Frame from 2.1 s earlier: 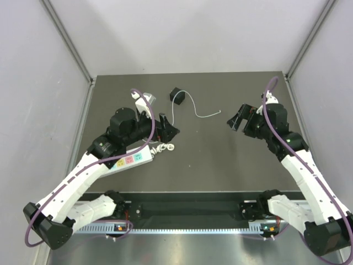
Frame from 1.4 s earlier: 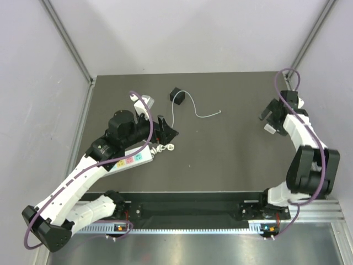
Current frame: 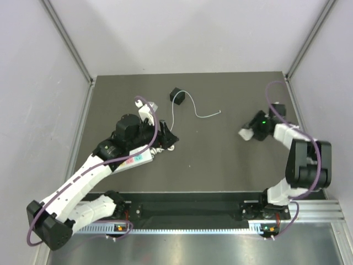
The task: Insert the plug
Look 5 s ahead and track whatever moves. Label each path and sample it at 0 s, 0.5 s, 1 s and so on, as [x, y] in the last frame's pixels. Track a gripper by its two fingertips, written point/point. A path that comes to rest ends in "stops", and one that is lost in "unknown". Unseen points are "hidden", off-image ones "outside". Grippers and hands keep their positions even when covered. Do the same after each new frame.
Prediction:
white plug adapter: [247, 134] [208, 131] [200, 129] [194, 129] [194, 130] hidden hidden [113, 133] [105, 130] [108, 126] [109, 126]
white power strip: [120, 163] [120, 163] hidden hidden hidden hidden [120, 163] [120, 163] [120, 163] [120, 162] [120, 153]
robot's left gripper: [166, 135]/[178, 138] [178, 137]/[190, 140] [188, 132]/[200, 136] [190, 131]/[199, 134] [192, 131]/[198, 133] [183, 131]/[188, 134] [142, 133]/[149, 134] [109, 137]/[116, 135] [102, 129]/[108, 124] [105, 126]/[111, 122] [105, 123]/[112, 121]
robot's right gripper: [243, 127]/[250, 134] [201, 124]/[204, 131] [194, 122]/[196, 130] [193, 125]/[194, 133] [193, 123]/[194, 134] [206, 129]/[210, 137] [197, 139]/[210, 142] [167, 133]/[178, 129] [163, 154]/[166, 141] [154, 156]/[155, 147] [156, 149]/[158, 145]

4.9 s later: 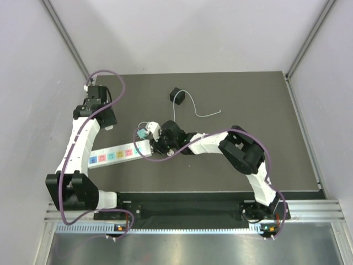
white plug adapter: [109, 126] [110, 124] [112, 129] [112, 137] [109, 140] stops
white power strip: [119, 154] [127, 146] stops
robot's left gripper: [105, 125]/[112, 123] [107, 122]/[114, 122] [108, 124]/[114, 126] [108, 138]/[115, 140] [107, 141]/[113, 142] [106, 143]/[112, 144] [105, 142]/[112, 143] [106, 142]/[112, 142] [106, 142]/[112, 143] [106, 141]/[112, 142] [107, 139]/[113, 140]
robot's right gripper: [155, 150]/[157, 146] [161, 149]/[167, 142] [173, 142]/[181, 130] [172, 142]/[178, 131] [171, 139]/[177, 130] [171, 139]/[177, 130] [172, 140]/[177, 131] [171, 142]/[177, 133] stops

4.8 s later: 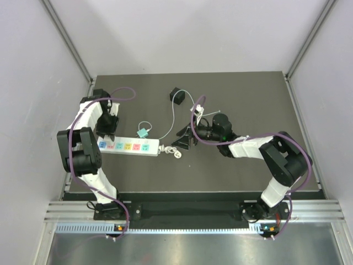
robot's left gripper: [107, 139]/[113, 140] [108, 140]/[114, 140] [108, 140]/[114, 141] [105, 144]/[115, 145] [99, 132]/[110, 133] [105, 130]/[105, 130] [106, 135]/[106, 135] [109, 126]/[109, 126] [138, 127]/[145, 128] [137, 131]/[146, 134] [137, 127]/[145, 130]
robot's right gripper: [171, 143]/[176, 134] [171, 144]/[176, 135] [171, 144]/[176, 135] [171, 144]/[176, 135] [170, 145]/[175, 136] [168, 146]/[174, 138] [168, 147]/[173, 138] [170, 139]/[181, 135] [193, 154]/[208, 152] [203, 148]/[218, 145] [206, 151]/[221, 147]

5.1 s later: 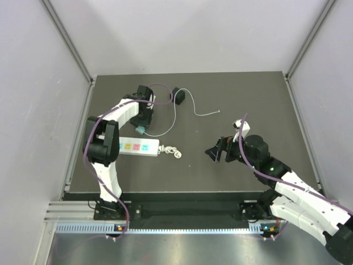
teal charger with cable: [141, 130] [157, 129] [159, 131] [161, 131] [161, 131] [161, 131] [161, 131] [162, 129] [173, 105] [180, 108] [184, 122]
robot's left gripper: [138, 127]/[145, 129] [155, 127]/[157, 127] [156, 116]/[161, 116] [135, 124]/[142, 121] [137, 126]/[144, 124] [139, 127]/[146, 125] [139, 128]/[146, 126] [140, 128]/[147, 126] [141, 115]/[148, 114] [161, 118]/[168, 119] [178, 122]/[186, 129]
robot's right gripper: [206, 150]/[221, 147] [208, 152]/[222, 148] [201, 145]/[218, 143] [166, 126]/[182, 125] [168, 124]/[178, 125] [170, 127]/[177, 129] [169, 127]/[174, 129] [171, 122]/[171, 122] [176, 92]/[176, 92] [183, 96]/[183, 96] [187, 111]/[187, 111]

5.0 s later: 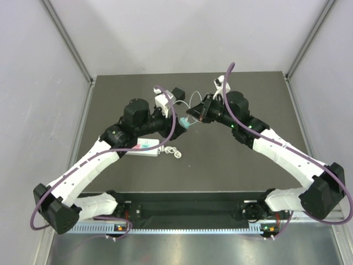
teal charger with cable: [184, 123] hidden [185, 124] hidden hidden [154, 119] hidden [164, 123] [176, 150] [176, 156] [176, 158]
robot's left gripper: [178, 122]/[186, 129] [180, 120]/[190, 129] [183, 124]/[188, 131] [173, 126]/[181, 131] [134, 113]/[144, 112] [151, 112]/[159, 115] [137, 114]/[146, 114] [163, 115]/[168, 120] [182, 144]/[180, 151] [182, 152]/[180, 158] [182, 154]/[179, 160]
robot's right gripper: [187, 111]/[187, 111] [186, 113]/[186, 113] [184, 114]/[184, 114] [182, 113]/[193, 112] [190, 122]/[203, 122] [184, 130]/[196, 128] [191, 128]/[201, 127] [186, 126]/[194, 119] [196, 152]/[192, 128] [195, 161]/[186, 140] [185, 168]/[175, 148]

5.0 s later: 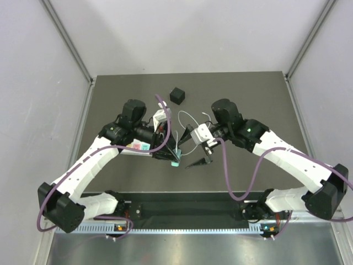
teal charger with cable: [176, 158] [176, 158] [177, 159] [184, 136] [183, 113] [181, 109] [180, 110] [186, 106] [253, 65] [237, 111] [223, 126]
robot's left gripper: [182, 154]/[179, 160] [181, 155]/[179, 161] [183, 155]/[180, 161] [186, 129]/[189, 133] [181, 107]/[185, 107] [180, 105]/[182, 104] [180, 106]/[182, 105] [179, 112]/[184, 111] [175, 104]/[184, 108] [188, 107]/[194, 115] [194, 112]/[196, 122]
robot's right gripper: [185, 167]/[174, 148] [184, 168]/[172, 149] [187, 169]/[174, 150] [188, 142]/[197, 119] [186, 125]/[199, 108] [180, 117]/[189, 105] [176, 113]/[180, 106] [182, 109]/[185, 105] [248, 64]/[253, 64] [237, 111]/[241, 111] [223, 125]/[225, 123]

